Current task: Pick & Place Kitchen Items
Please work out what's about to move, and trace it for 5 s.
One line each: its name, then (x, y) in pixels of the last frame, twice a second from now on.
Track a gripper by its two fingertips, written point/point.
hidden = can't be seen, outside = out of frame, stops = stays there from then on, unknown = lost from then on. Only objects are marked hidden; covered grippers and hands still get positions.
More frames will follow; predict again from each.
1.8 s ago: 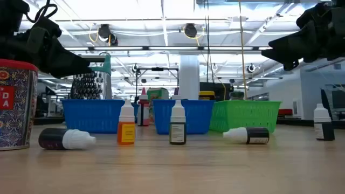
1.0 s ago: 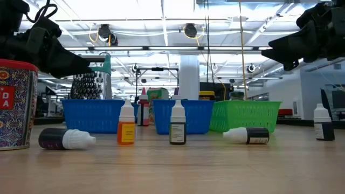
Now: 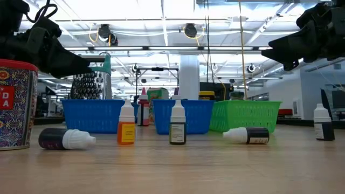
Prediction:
green-lidded spice jar: (237, 109) (237, 109) (237, 109) (237, 109) (237, 109) (237, 109) (237, 109) (237, 109) (236, 109) (233, 109) (231, 104)
robot's left gripper: (92, 70)/(90, 64) (92, 70)/(90, 64) (92, 70)/(91, 66) (94, 63)/(92, 65) (94, 42)/(94, 33) (93, 37)/(93, 27) stops
robot's right gripper: (271, 59)/(265, 66) (271, 59)/(264, 65) (269, 44)/(263, 52) (262, 56)/(261, 63) (257, 86)/(262, 88) (254, 94)/(263, 96) (251, 98)/(260, 100) (243, 99)/(253, 100) (233, 97)/(244, 99) (225, 102)/(235, 102) (226, 97)/(233, 98)

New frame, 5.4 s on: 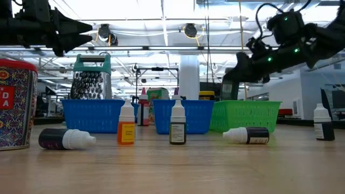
green-lidded spice jar: (230, 86) (222, 57) (205, 48) (194, 66) (182, 83) (180, 97) (181, 101) stops
robot's right gripper: (226, 75)/(232, 77) (219, 45)/(220, 52) (202, 38)/(202, 46) (180, 57)/(182, 64) (174, 77)/(176, 82) (175, 80)/(176, 86) (173, 58)/(174, 66) (195, 58)/(200, 60) (211, 83)/(218, 82) (217, 92)/(226, 93) (211, 100)/(221, 101)

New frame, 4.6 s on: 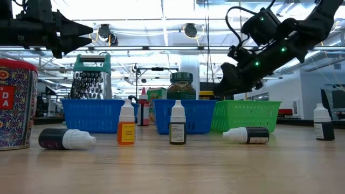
yellow-lidded dark jar: (206, 108) (206, 108) (206, 108) (205, 108) (203, 108) (198, 108) (197, 97) (196, 80) (195, 70) (191, 79) (189, 87)
robot's right gripper: (216, 93)/(225, 94) (210, 100)/(220, 101) (208, 96)/(217, 99) (206, 97)/(215, 100) (197, 100)/(207, 102) (199, 106)/(205, 107) (197, 99)/(203, 100) (196, 74)/(201, 78) (195, 61)/(197, 67) (192, 82)/(195, 87) (190, 88)/(193, 94)

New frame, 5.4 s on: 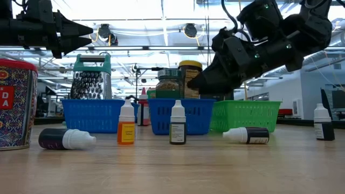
yellow-lidded dark jar: (190, 89) (187, 101) stops
robot's right gripper: (191, 86)/(193, 92) (190, 82)/(191, 88) (189, 68)/(190, 75) (195, 70)/(200, 72) (195, 82)/(200, 85) (187, 98)/(193, 100) (175, 104)/(181, 106) (172, 107)/(175, 108) (175, 98)/(177, 99) (182, 68)/(184, 70) (203, 60)/(204, 63)

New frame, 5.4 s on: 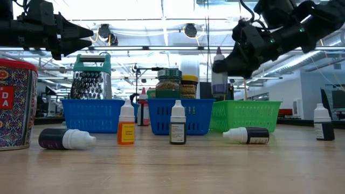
purple squeeze bottle: (219, 73) (217, 87) (215, 97) (215, 101) (216, 104) stops
robot's left gripper: (93, 43)/(94, 34) (93, 43)/(94, 34) (93, 43)/(94, 34) (93, 43)/(94, 34) (93, 43)/(94, 33) (96, 59)/(101, 51) (104, 72)/(111, 64) (121, 82)/(130, 79) (136, 92)/(146, 92) (135, 98)/(146, 98) (137, 99)/(148, 97)
robot's right gripper: (215, 72)/(216, 75) (214, 86)/(215, 88) (210, 97)/(212, 99) (210, 97)/(212, 99) (208, 92)/(211, 95) (207, 67)/(209, 71) (208, 64)/(209, 68) stops

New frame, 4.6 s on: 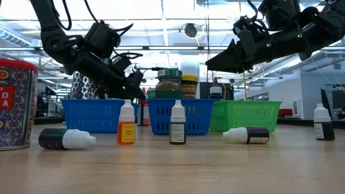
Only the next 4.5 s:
red squeeze bottle: (143, 108) (143, 108) (144, 108) (145, 108) (147, 107) (148, 88) (149, 70) (150, 51) (153, 34) (158, 23)
robot's left gripper: (136, 99)/(147, 97) (139, 98)/(149, 96) (145, 102)/(156, 100) (148, 106)/(158, 105) (152, 106)/(156, 105) (154, 103)/(159, 102) (154, 80)/(159, 76) (155, 48)/(158, 42) (158, 31)/(160, 22) (164, 13)/(165, 4)
robot's right gripper: (208, 64)/(210, 68) (208, 64)/(210, 68) (208, 64)/(210, 68) (208, 64)/(210, 68) (208, 64)/(210, 68) (208, 65)/(210, 68) (208, 65)/(210, 68) (208, 64)/(210, 68) (203, 45)/(203, 53) (184, 36)/(184, 45)

